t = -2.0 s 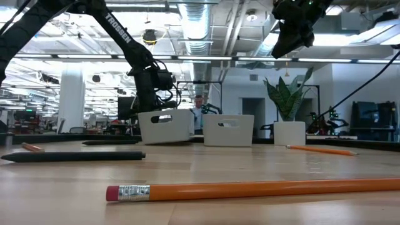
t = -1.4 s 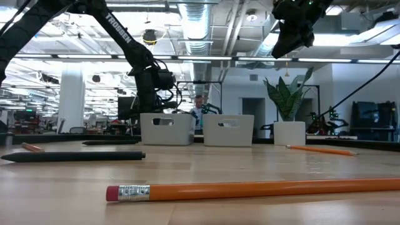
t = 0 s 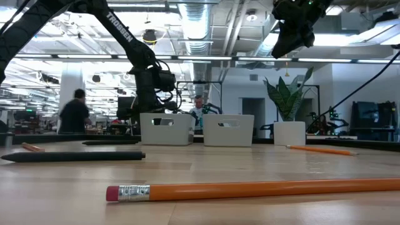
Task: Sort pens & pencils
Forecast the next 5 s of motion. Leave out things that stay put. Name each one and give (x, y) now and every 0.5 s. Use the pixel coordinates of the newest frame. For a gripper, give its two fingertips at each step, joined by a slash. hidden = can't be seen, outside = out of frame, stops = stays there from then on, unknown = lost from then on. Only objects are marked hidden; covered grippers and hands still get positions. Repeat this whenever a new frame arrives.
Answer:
robot's left gripper: (147, 135)/(155, 134) (148, 136)/(156, 134) (147, 136)/(156, 134) (147, 128)/(155, 127) (152, 94)/(159, 94) (161, 42)/(166, 40) outside outside (126, 9)/(128, 2) (123, 55)/(126, 49) (117, 61)/(121, 55)
robot's right gripper: (272, 56)/(275, 59) (272, 56)/(275, 59) (272, 56)/(275, 59) (272, 56)/(275, 59) (272, 56)/(275, 59) (272, 55)/(276, 59) (271, 55)/(276, 59) (263, 45)/(267, 51) (268, 50)/(273, 55) (278, 57)/(284, 62) (284, 62)/(291, 66)

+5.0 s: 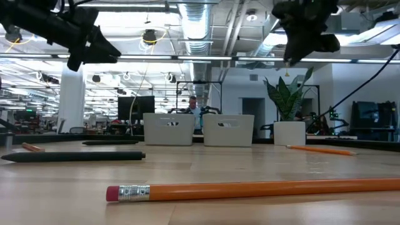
robot's left gripper: (117, 61)/(121, 55) (118, 61)/(121, 56) (114, 69)/(118, 64) (115, 67)/(118, 63) (115, 67)/(118, 63) (114, 68)/(118, 63) stops
robot's right gripper: (284, 62)/(291, 66) (286, 96)/(293, 98) (290, 101)/(296, 100) (312, 110)/(320, 111) (298, 107)/(312, 111) (288, 125)/(302, 128) (289, 142)/(304, 143) stops

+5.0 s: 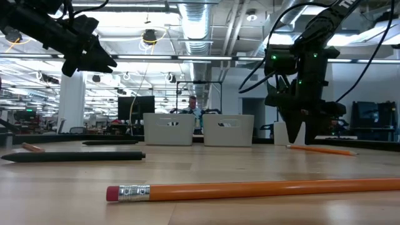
orange pencil: (322, 150) (322, 150) (322, 150) (323, 150) (324, 150) (315, 141) (292, 120) (262, 101) (239, 101) (237, 109) hidden
robot's right gripper: (290, 142)/(307, 144) (291, 142)/(309, 145) (294, 151)/(312, 152) (301, 152)/(312, 152) (304, 152)/(308, 152) (296, 143)/(299, 143) (276, 116)/(279, 116) (242, 95)/(245, 97) (232, 86)/(234, 88) (227, 111)/(230, 112) (225, 114)/(228, 115)

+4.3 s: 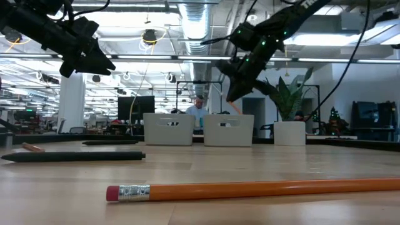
robot's left gripper: (111, 73)/(115, 69) (109, 76)/(113, 72) (109, 76)/(113, 72) (109, 76)/(113, 72) (109, 76)/(113, 72) (109, 76)/(113, 72) (108, 77)/(112, 73) (106, 80)/(112, 74) (106, 91)/(115, 84) (109, 92)/(118, 90) (119, 106)/(125, 105)
robot's right gripper: (227, 100)/(229, 102) (226, 114)/(228, 115) (225, 114)/(228, 115) (224, 114)/(229, 116) (222, 92)/(226, 95) (237, 63)/(241, 67) (261, 69)/(264, 73) (261, 71)/(264, 74) (256, 68)/(259, 72) (254, 67)/(256, 71) (253, 66)/(256, 70)

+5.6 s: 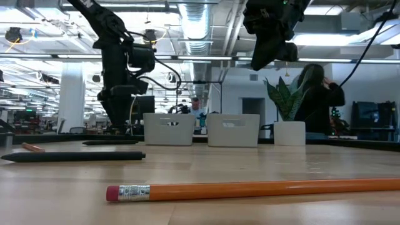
robot's left gripper: (116, 125)/(121, 126) (97, 143)/(103, 144) (98, 145)/(104, 146) (103, 142)/(107, 143) (102, 144)/(103, 144) (101, 145)/(102, 145) (101, 145)/(102, 145) (105, 133)/(107, 134) stops

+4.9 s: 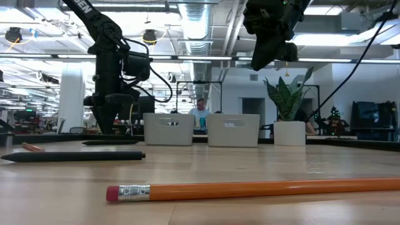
black pen: (110, 142) (110, 142) (110, 142) (110, 142) (110, 142) (110, 142) (110, 142) (110, 142) (110, 142) (111, 138) (119, 122)
robot's left gripper: (105, 133)/(107, 133) (105, 133)/(107, 133) (105, 133)/(108, 133) (104, 133)/(108, 133) (108, 133)/(111, 133) (104, 138)/(107, 138) (99, 143)/(103, 143) (98, 146)/(101, 146) (99, 146)/(100, 146) (102, 139)/(102, 139) (103, 123)/(104, 123)

